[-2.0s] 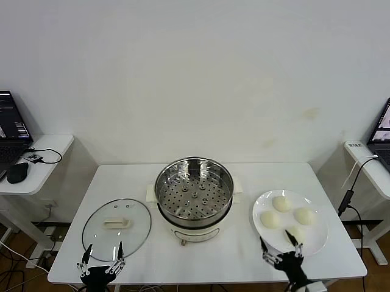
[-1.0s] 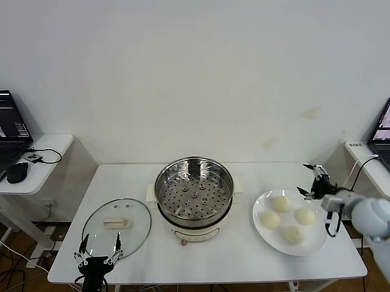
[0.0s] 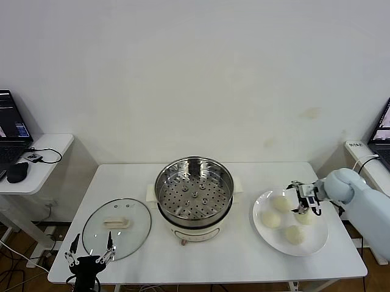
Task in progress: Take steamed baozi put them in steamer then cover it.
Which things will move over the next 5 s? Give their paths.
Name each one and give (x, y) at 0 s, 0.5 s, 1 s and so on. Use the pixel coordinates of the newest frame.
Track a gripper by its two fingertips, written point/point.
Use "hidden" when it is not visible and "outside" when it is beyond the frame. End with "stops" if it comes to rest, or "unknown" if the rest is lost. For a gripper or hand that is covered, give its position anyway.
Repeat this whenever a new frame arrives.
white baozi: (282, 204) (282, 202) (282, 201) (283, 199) (261, 168) (229, 150) (198, 162) (192, 171) (191, 174) stops
robot's left gripper: (78, 234)/(109, 232) (77, 234)/(108, 231) (76, 234)/(107, 232) (76, 234)/(107, 231) (79, 233)/(109, 231) (76, 231)/(106, 229) (74, 233)/(104, 231) (74, 234)/(104, 231) (74, 234)/(104, 232) (73, 231)/(104, 229) (72, 227)/(102, 225)
robot's right gripper: (285, 192)/(289, 213) (281, 196)/(285, 214) (281, 198)/(284, 211) (284, 189)/(287, 202) (266, 154)/(269, 169) (215, 145)/(222, 159) (188, 163)/(199, 173) (186, 170)/(199, 178) (183, 171)/(201, 180) (199, 156)/(215, 173) (257, 165)/(268, 187)

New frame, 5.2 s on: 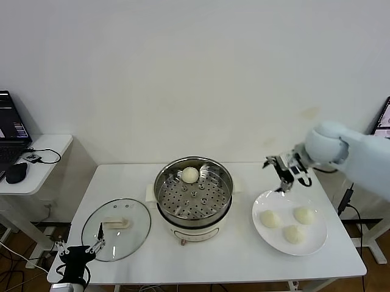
white baozi: (271, 219) (271, 219) (270, 219) (269, 219) (269, 215) (269, 196) (245, 165) (199, 164) (175, 182) (172, 188) (172, 189)
robot's left gripper: (70, 225)/(100, 223) (65, 224)/(96, 222) (63, 225)/(94, 223) (61, 226)/(92, 224) (61, 225)/(92, 223) (63, 222)/(94, 220) (65, 218)/(96, 217) (60, 217)/(91, 215) stops
robot's right gripper: (269, 176)/(278, 198) (277, 201)/(285, 223) (276, 209)/(282, 229) (269, 213)/(274, 229) (269, 213)/(273, 225) (274, 188)/(277, 200) (242, 150)/(245, 164) (188, 162)/(191, 176) (175, 180)/(178, 194) (174, 181)/(178, 198) (198, 162)/(205, 184)

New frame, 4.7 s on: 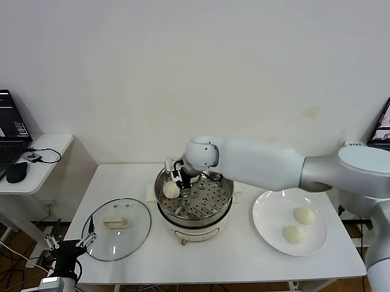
white baozi: (294, 234) (294, 234) (294, 234) (294, 234) (294, 234) (294, 234) (293, 233) (293, 210) (269, 169) (221, 165) (195, 188)
robot's left gripper: (59, 219)/(90, 216) (61, 217)/(92, 216) (66, 219)/(97, 218) (65, 221)/(96, 220) (60, 223)/(91, 221) (59, 223)/(90, 221) (59, 223)/(90, 221) (60, 221)/(91, 220) (61, 220)/(92, 218) (57, 220)/(89, 218) (51, 219)/(83, 217)
robot's right gripper: (177, 174)/(183, 195) (221, 161)/(230, 184) (278, 186)/(288, 210) (303, 215)/(314, 239) (297, 222)/(306, 245) (292, 225)/(300, 245) (292, 227)/(297, 242) (292, 207)/(296, 222) (269, 159)/(272, 175) (215, 156)/(221, 171) (188, 186)/(199, 198)

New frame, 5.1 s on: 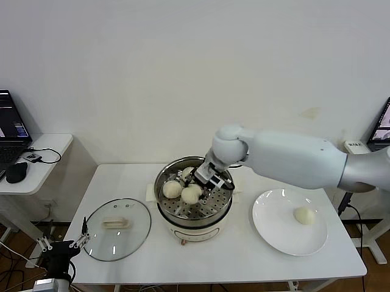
white baozi: (191, 194) (191, 203) stops
white baozi: (305, 215) (305, 215) (305, 215) (305, 215) (305, 215) (305, 215) (305, 215) (305, 215) (304, 210) (303, 196) (272, 162)
robot's left gripper: (51, 220)/(83, 217) (52, 222)/(84, 219) (52, 221)/(84, 218) (53, 217)/(85, 215) (60, 216)/(91, 215) (57, 219)/(88, 218) (56, 220)/(88, 218) (56, 219)/(87, 218) (55, 220)/(87, 218) (57, 217)/(89, 216) (60, 215)/(91, 214)
robot's right gripper: (186, 191)/(199, 202) (185, 200)/(200, 210) (184, 189)/(205, 203) (225, 163)/(238, 184) (283, 176)/(291, 198) (303, 197)/(309, 220) (309, 207)/(314, 227) (306, 208)/(309, 226) (305, 210)/(307, 224) (306, 196)/(308, 210) (276, 154)/(277, 169)

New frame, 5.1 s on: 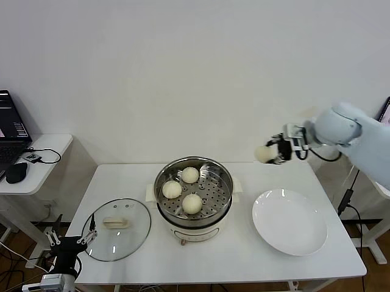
white baozi: (264, 154) (224, 165) (210, 180) (208, 184) stops
robot's left gripper: (60, 215)/(92, 214) (57, 216)/(89, 214) (57, 216)/(88, 214) (56, 216)/(88, 214) (55, 216)/(87, 214) (60, 216)/(91, 215) (68, 218)/(98, 218) (69, 210)/(94, 219) (95, 222)/(104, 236) (105, 214)/(110, 229) (108, 205)/(112, 220)
robot's right gripper: (265, 149)/(266, 164) (222, 159)/(223, 175) (211, 178)/(212, 193) (211, 179)/(212, 193) (211, 168)/(212, 190) (220, 155)/(213, 178) (245, 142)/(226, 158) (308, 164)/(282, 170) (339, 194)/(310, 195) (346, 209)/(317, 209) (347, 217)/(317, 216)

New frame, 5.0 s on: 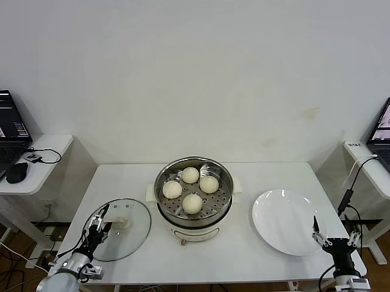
glass lid with cream handle: (116, 229) (116, 229) (113, 228) (110, 227) (93, 217) (94, 199) (128, 189) (156, 185) (183, 182) (193, 186) (194, 188)
robot's left gripper: (108, 205)/(112, 220) (108, 200)/(113, 214) (110, 201)/(113, 212) (108, 205)/(109, 208) (88, 199)/(89, 201) (76, 171)/(77, 173) (125, 163)/(126, 164) (164, 156)/(165, 158) (181, 155)/(182, 157) (190, 159)/(190, 160) (192, 163)/(192, 165)
robot's right gripper: (347, 217)/(317, 216) (344, 219)/(315, 219) (340, 221)/(311, 221) (337, 221)/(308, 221) (331, 219)/(303, 221) (325, 219)/(297, 221) (318, 221)/(290, 223) (309, 224)/(283, 227) (306, 227)/(280, 230) stops

